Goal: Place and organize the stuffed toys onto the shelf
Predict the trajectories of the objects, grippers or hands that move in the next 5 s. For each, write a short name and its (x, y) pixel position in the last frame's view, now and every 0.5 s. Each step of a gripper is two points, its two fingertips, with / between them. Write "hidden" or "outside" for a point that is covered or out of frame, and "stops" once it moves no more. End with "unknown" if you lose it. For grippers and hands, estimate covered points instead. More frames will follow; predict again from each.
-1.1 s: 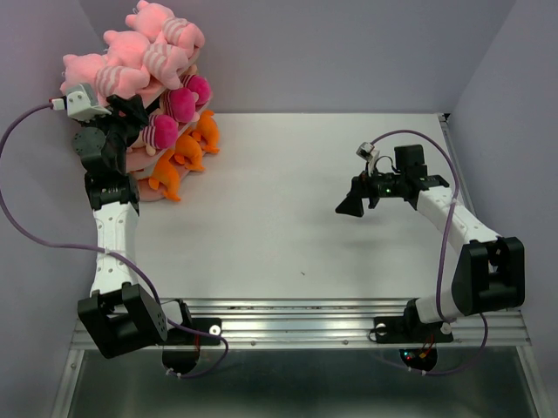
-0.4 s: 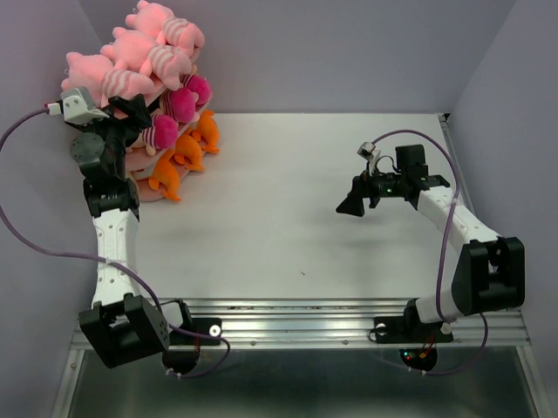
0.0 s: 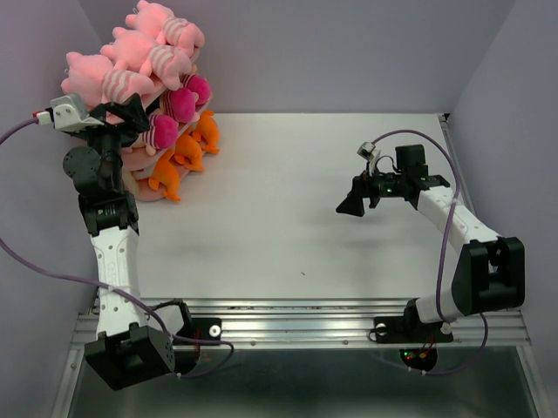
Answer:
robot's left gripper: (103, 103)/(135, 93) (140, 75)/(177, 77) (203, 79)/(232, 85) (193, 67)/(223, 70) (184, 64)/(216, 64) (179, 64)/(211, 62) (173, 63)/(205, 59) (169, 60)/(201, 56) (165, 58)/(197, 52) (166, 57)/(198, 51) (172, 55)/(203, 49)

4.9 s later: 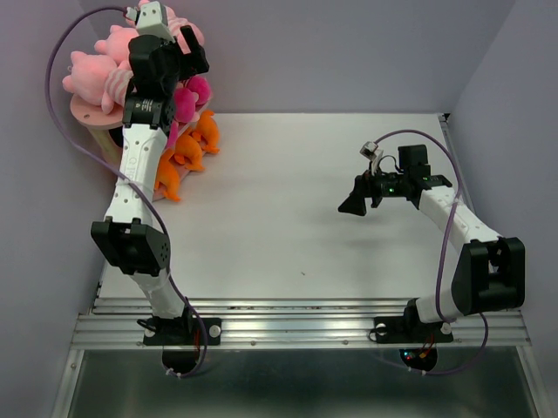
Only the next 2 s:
robot's left gripper: (171, 56)/(202, 49) (177, 55)/(209, 51) (233, 121)/(264, 130) (233, 202)/(259, 213) (213, 202)/(241, 209)
robot's right gripper: (338, 208)/(349, 195) (338, 208)/(350, 195) (357, 197)/(373, 184) (376, 175)/(402, 171) (407, 165)/(440, 169)

